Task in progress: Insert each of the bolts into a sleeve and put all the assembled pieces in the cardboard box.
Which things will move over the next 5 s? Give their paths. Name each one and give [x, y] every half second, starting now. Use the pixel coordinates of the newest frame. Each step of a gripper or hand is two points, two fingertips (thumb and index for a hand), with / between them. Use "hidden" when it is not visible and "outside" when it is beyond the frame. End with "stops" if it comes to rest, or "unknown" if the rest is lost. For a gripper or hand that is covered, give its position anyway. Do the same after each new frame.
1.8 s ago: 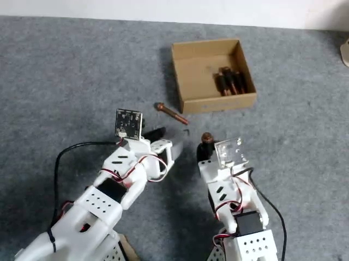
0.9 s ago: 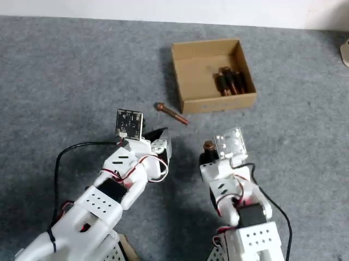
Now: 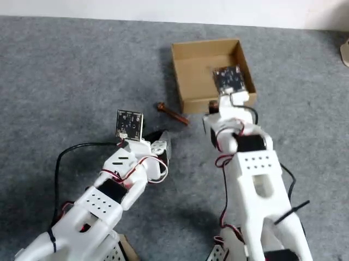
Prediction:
copper bolt: [216, 116] [216, 100] [216, 82] hidden hidden hidden hidden hidden hidden hidden hidden
left gripper: [165, 130]/[168, 130] [164, 132]/[167, 132] [164, 132]/[167, 133] [164, 132]/[167, 133] [164, 132]/[167, 133] [164, 132]/[167, 133] [164, 132]/[167, 133] [164, 132]/[167, 133] [164, 132]/[167, 133] [159, 129]/[162, 129] [146, 120]/[150, 119]
right gripper: [210, 115]/[221, 113] [210, 99]/[221, 98] [211, 81]/[222, 79] [210, 80]/[221, 78] [210, 81]/[220, 79] [210, 85]/[220, 83] [208, 85]/[218, 83] [205, 84]/[218, 82] [209, 80]/[226, 78] [220, 72]/[234, 71] [236, 64]/[248, 64]
hand on the right: outside outside outside outside [290, 260]/[301, 252] [283, 257]/[295, 249] [282, 250]/[284, 246] [286, 249]/[270, 249] [290, 256]/[274, 259] outside outside

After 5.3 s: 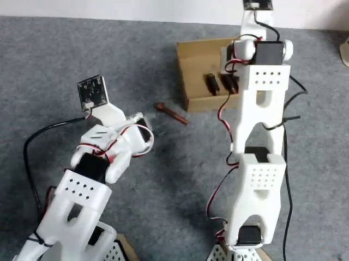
copper bolt: [172, 114] [172, 114] [172, 114] [172, 114] [172, 114] [172, 114] [172, 114] [165, 122] [161, 125] [159, 125] [151, 126]
left gripper: [139, 115]/[142, 114] [149, 117]/[153, 115] [159, 107]/[165, 104] [159, 109]/[169, 103] [160, 112]/[174, 102] [159, 115]/[175, 102] [158, 118]/[173, 104] [155, 120]/[161, 114] [153, 120]/[158, 116] [152, 119]/[156, 116] [146, 119]/[151, 117]
right gripper: [246, 60]/[257, 60] [248, 62]/[255, 62] [254, 77]/[259, 77] [242, 110]/[247, 110] [230, 144]/[235, 144] [225, 152]/[230, 152] [224, 153]/[229, 153] [224, 153]/[229, 153] [224, 153]/[229, 153] [224, 153]/[229, 153] [220, 154]/[225, 154]

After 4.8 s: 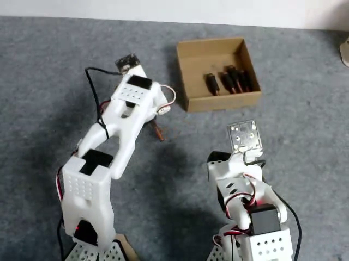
copper bolt: [154, 125] [148, 128] [142, 130] [132, 137] [109, 154] [91, 167] [86, 175] [80, 184] [78, 189] [79, 188] [78, 184]
left gripper: [148, 119]/[153, 116] [143, 120]/[148, 119] [138, 121]/[144, 121] [129, 128]/[135, 128] [105, 145]/[111, 144] [86, 158]/[92, 157] [79, 167]/[86, 165] [73, 176]/[79, 173] [71, 181]/[78, 178] [72, 181]/[78, 178] [71, 177]/[78, 174]
right gripper: [224, 153]/[229, 153] [215, 157]/[219, 156] [208, 159]/[213, 157] [204, 157]/[209, 155] [190, 157]/[194, 154] [172, 157]/[176, 151] [156, 151]/[159, 143] [140, 145]/[143, 135] [128, 150]/[128, 136] [118, 153]/[117, 137] [116, 152]/[115, 136]

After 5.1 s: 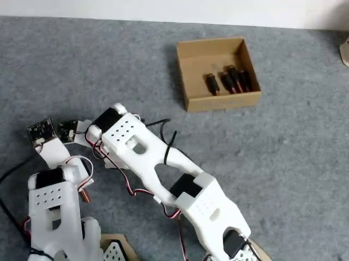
copper bolt: [78, 183] [75, 179] [75, 178] [77, 180] [78, 179] [70, 182] [63, 184] [61, 184] [62, 184] [70, 176] [80, 166]
left gripper: [71, 176]/[77, 173] [68, 172]/[74, 169] [68, 171]/[74, 167] [70, 173]/[76, 169] [70, 172]/[77, 169] [62, 175]/[69, 171] [54, 178]/[61, 174] [53, 178]/[59, 174] [53, 178]/[59, 174] [62, 170]/[68, 165] [72, 158]/[78, 155]
right gripper: [116, 152]/[115, 135] [113, 146]/[112, 128] [115, 141]/[114, 123] [118, 137]/[118, 118] [126, 129]/[126, 110] [130, 128]/[131, 110] [134, 126]/[136, 109] [134, 129]/[136, 113] [133, 128]/[138, 118] [138, 118]/[144, 110] [144, 107]/[152, 99]

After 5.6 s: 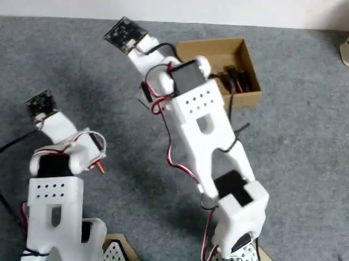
copper bolt: [92, 153] [102, 134] [112, 114] [130, 101] [145, 91] [159, 90] [176, 96] [168, 101] [188, 118] [188, 118] [197, 122]
black sleeve: hidden hidden [201, 111] [205, 121] [206, 135] [204, 142] [202, 146] stops
left gripper: [84, 145]/[91, 142] [94, 125]/[101, 122] [104, 105]/[111, 102] [123, 89]/[131, 86] [139, 79]/[147, 76] [153, 79]/[162, 76] [170, 85]/[179, 82] [162, 92]/[172, 89] [182, 107]/[191, 104] [182, 107]/[192, 104] [191, 111]/[201, 109]
right gripper: [151, 94]/[161, 86] [169, 102]/[180, 95] [188, 110]/[200, 104] [198, 124]/[212, 118] [199, 137]/[213, 130] [197, 143]/[210, 136] [195, 146]/[208, 140] stops

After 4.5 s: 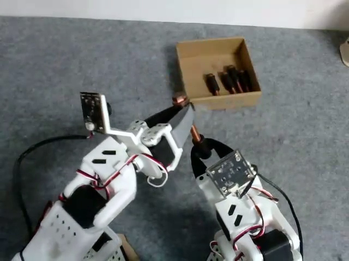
copper bolt: [188, 118] [196, 122] [195, 133] [197, 144] [204, 147] [208, 148] [208, 148] [209, 148] [207, 140] [209, 113] [204, 90]
black sleeve: [202, 147] [203, 147] [202, 148] [201, 149] [204, 148] [207, 147] [208, 148] [208, 148] [206, 140] [208, 112] [203, 88]
left gripper: [182, 107]/[191, 104] [191, 111]/[200, 109] [189, 123]/[199, 121] [190, 138]/[203, 136] [191, 141]/[215, 145] [182, 139]/[216, 146] [167, 135]/[201, 139] [151, 131]/[185, 131] [143, 136]/[177, 133] stops
right gripper: [194, 147]/[208, 140] [196, 147]/[209, 141] [194, 148]/[208, 141] [195, 148]/[208, 140] [196, 146]/[210, 138] [198, 145]/[212, 138] [199, 146]/[213, 139] [200, 146]/[213, 141] [198, 139]/[212, 134] [201, 111]/[214, 107] [196, 89]/[209, 85]

